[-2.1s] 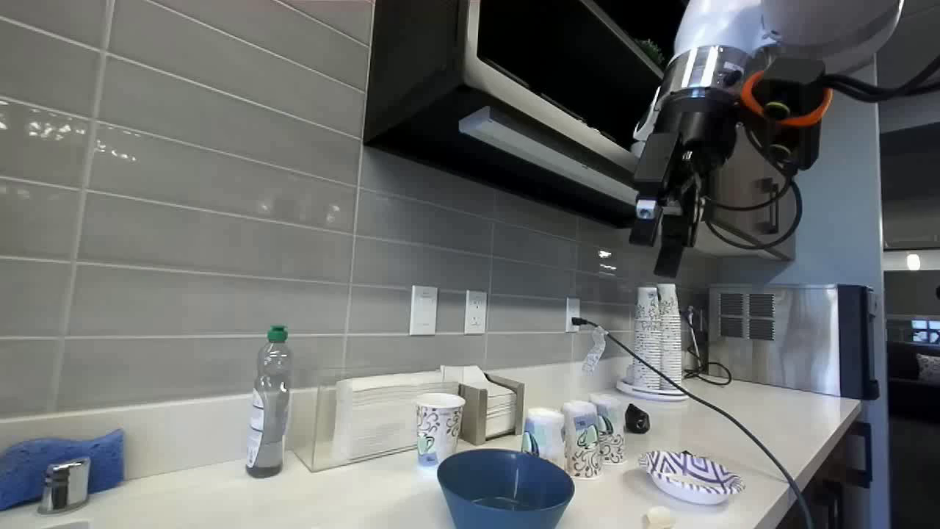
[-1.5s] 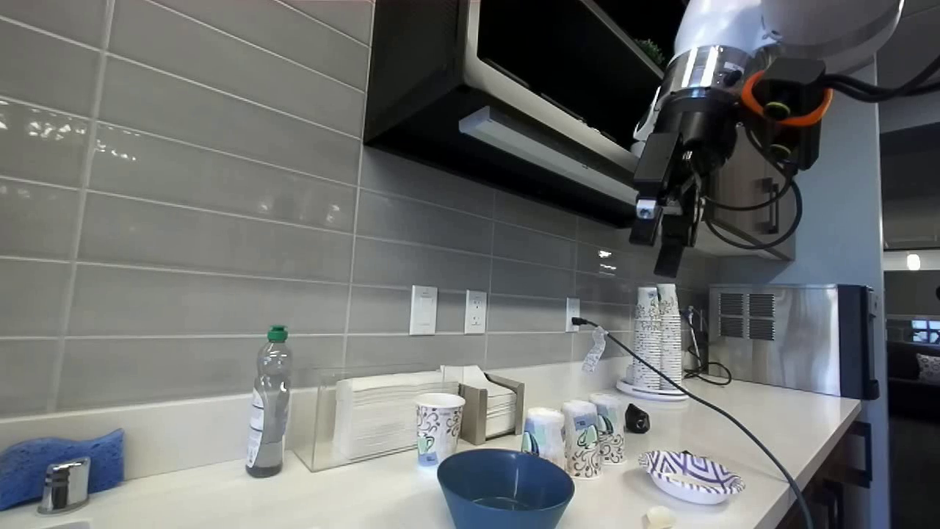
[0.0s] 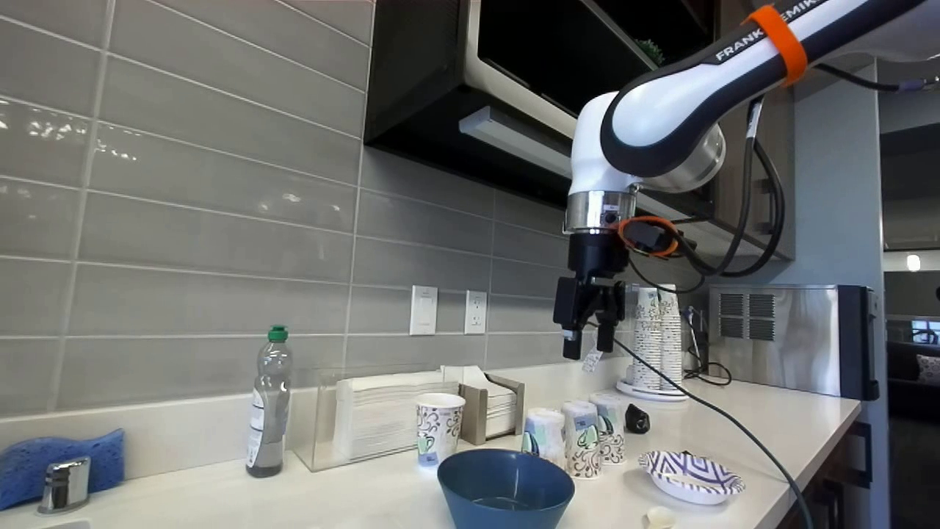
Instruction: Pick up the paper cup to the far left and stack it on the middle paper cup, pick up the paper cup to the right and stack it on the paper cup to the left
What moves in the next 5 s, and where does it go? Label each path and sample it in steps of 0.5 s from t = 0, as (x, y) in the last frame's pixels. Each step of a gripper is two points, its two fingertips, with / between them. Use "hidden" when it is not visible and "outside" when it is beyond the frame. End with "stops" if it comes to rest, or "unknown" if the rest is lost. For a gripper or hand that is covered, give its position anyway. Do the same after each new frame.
patterned paper cup: (543, 445) (543, 445) (543, 445) (543, 445) (543, 445) (543, 445) (543, 445) (541, 445) (539, 430) (537, 412) (538, 392)
gripper: (604, 350)/(573, 358) (602, 350)/(571, 357) (594, 364)/(562, 371) (589, 383)/(556, 391) (581, 398)/(546, 406) (572, 405)/(537, 413) (564, 407)/(529, 415) (554, 411)/(532, 415) (545, 417)/(541, 418) (538, 409)/(537, 410) (527, 355)/(527, 355)

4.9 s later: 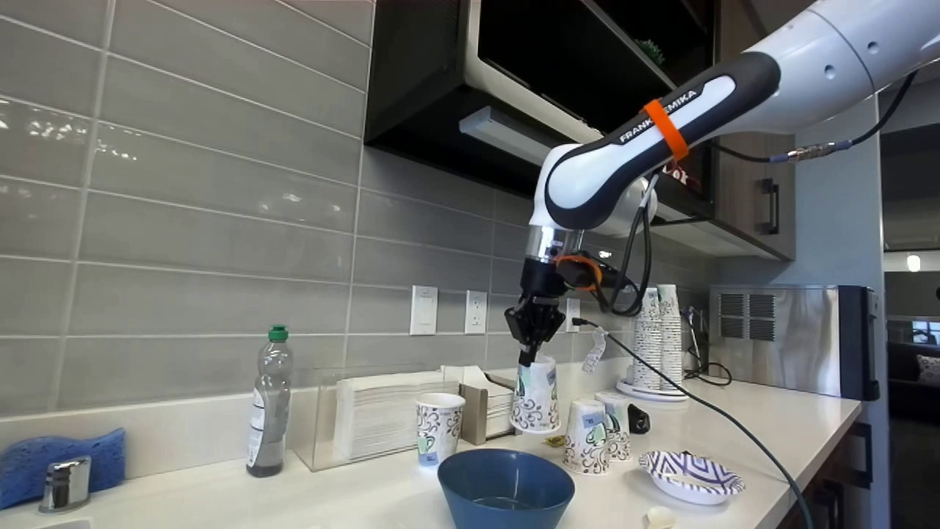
patterned paper cup: (535, 395) (558, 367) (582, 339) (586, 356) (589, 369) (590, 378) (590, 387) (589, 400) (582, 419) (580, 435) (580, 435)
gripper: (526, 365)/(526, 365) (546, 309)/(545, 309) (573, 313)/(572, 313) (577, 327)/(576, 327) (580, 339)/(579, 339) (581, 347)/(580, 347) (580, 354)/(580, 354) (579, 367)/(579, 367) (573, 387)/(572, 387) (573, 390)/(558, 387) (596, 348)/(563, 343)

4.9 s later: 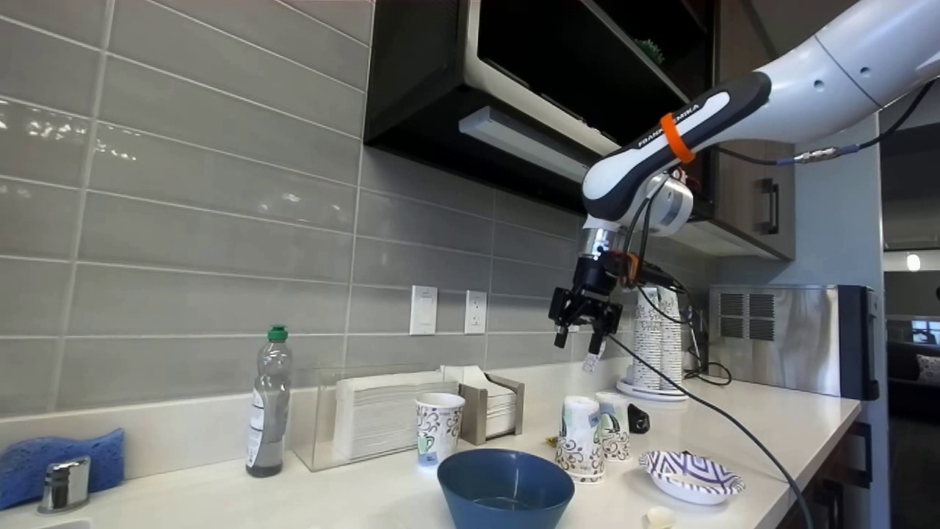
patterned paper cup: (609, 426) (609, 426) (609, 426) (609, 426) (609, 426) (612, 426) (613, 428) (601, 397) (596, 370) (593, 357) (592, 365)
gripper: (593, 354)/(561, 348) (604, 343)/(567, 336) (642, 355)/(604, 349) (653, 376)/(613, 371) (651, 392)/(613, 388) (641, 402)/(621, 399) (630, 400)/(629, 400) (622, 380)/(621, 380) (619, 337)/(618, 337) (612, 330)/(611, 330) (610, 338)/(609, 338)

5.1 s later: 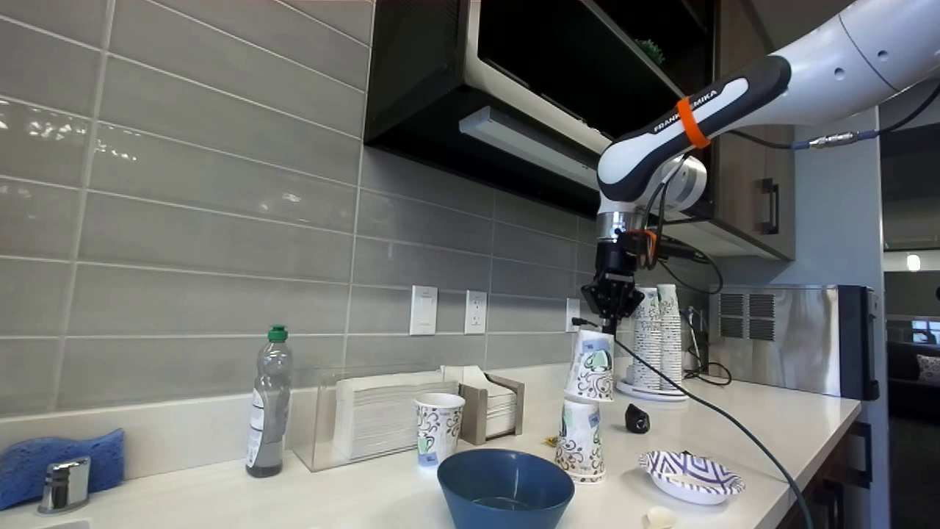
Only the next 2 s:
patterned paper cup: (592, 366) (590, 369) (589, 376) (584, 399) (580, 425)
gripper: (610, 339)/(609, 339) (609, 341)/(608, 341) (607, 348)/(606, 348) (606, 353)/(598, 353) (613, 349)/(586, 348)

